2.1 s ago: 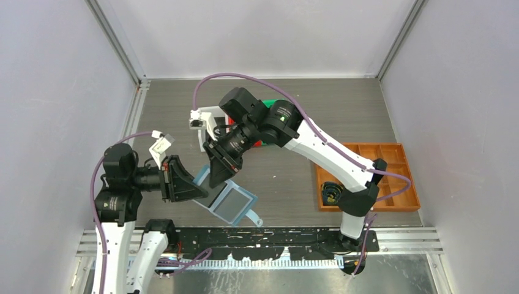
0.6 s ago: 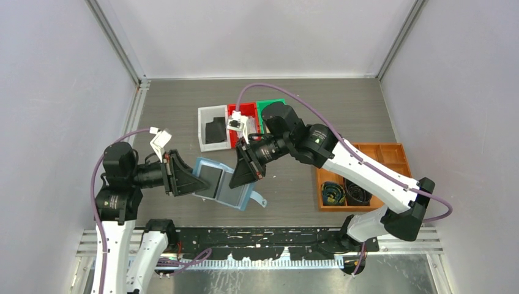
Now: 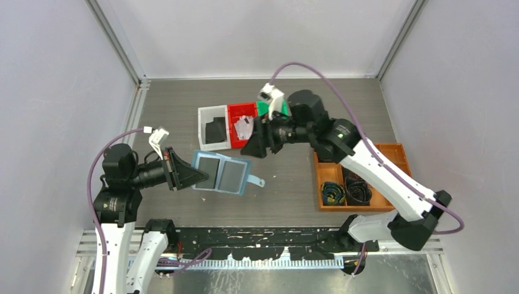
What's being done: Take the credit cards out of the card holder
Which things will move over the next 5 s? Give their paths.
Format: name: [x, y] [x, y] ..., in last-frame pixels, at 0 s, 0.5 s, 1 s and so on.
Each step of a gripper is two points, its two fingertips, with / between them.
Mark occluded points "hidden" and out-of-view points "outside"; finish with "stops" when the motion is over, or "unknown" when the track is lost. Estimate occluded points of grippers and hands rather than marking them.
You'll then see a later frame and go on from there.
blue card holder: [221, 173] [218, 166] [217, 163] [217, 165] [217, 166] [217, 166] [217, 166] [217, 170] stops
robot's right gripper: [241, 153]/[251, 146] [219, 166]/[224, 164] [212, 170]/[218, 169] [212, 173]/[213, 172] [216, 176]/[216, 176] [218, 172]/[220, 171] [212, 169]/[215, 168] [213, 172]/[213, 172] [215, 177]/[216, 176] stops

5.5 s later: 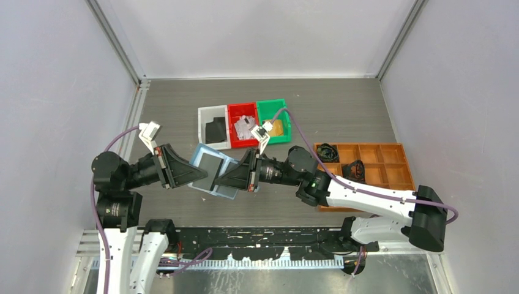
blue card holder: [217, 172] [215, 169] [217, 170] [218, 175] [219, 182] [220, 188] [220, 188] [218, 183] [215, 177] [215, 173] [204, 176]
black credit card: [208, 171] [208, 170] [217, 172] [219, 158] [218, 139] [218, 119] [216, 128] stops
robot's left gripper: [206, 170]/[206, 171] [206, 170]/[206, 171] [206, 167]/[206, 168] [206, 166]/[206, 167] [206, 176]/[206, 178] [205, 185]/[206, 188] [205, 185]/[205, 188] [205, 184]/[205, 187] [204, 176]/[205, 179] [203, 169]/[205, 171] [200, 169]/[202, 172]
robot's right gripper: [216, 179]/[216, 179] [215, 181]/[216, 179] [213, 180]/[213, 180] [235, 184]/[235, 184] [253, 128]/[253, 128] [223, 121]/[223, 121] [216, 129]/[217, 129] [213, 129]/[220, 131] [219, 124]/[222, 127] [218, 164]/[218, 167] [234, 168]/[242, 172]

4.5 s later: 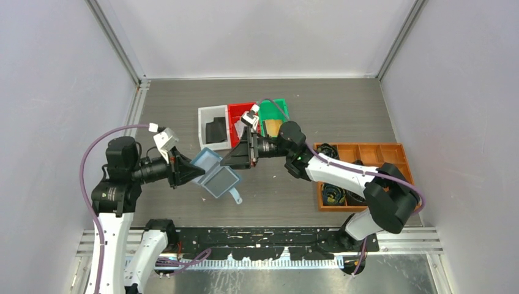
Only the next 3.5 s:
blue card holder: [215, 173] [203, 176] [194, 172] [190, 165] stops
robot's left gripper: [202, 166]/[204, 169] [199, 172]/[200, 176] [188, 159]/[190, 167] [188, 165]/[191, 175] [182, 163]/[196, 182] [164, 162]/[185, 163] [159, 151]/[180, 146] [174, 141]/[196, 140]
robot's right gripper: [220, 164]/[221, 168] [241, 164]/[252, 168] [262, 151]/[279, 157] [269, 152]/[289, 157] [285, 141]/[306, 146] [345, 140]/[369, 151] [351, 145]/[371, 157] [342, 138]/[362, 147]

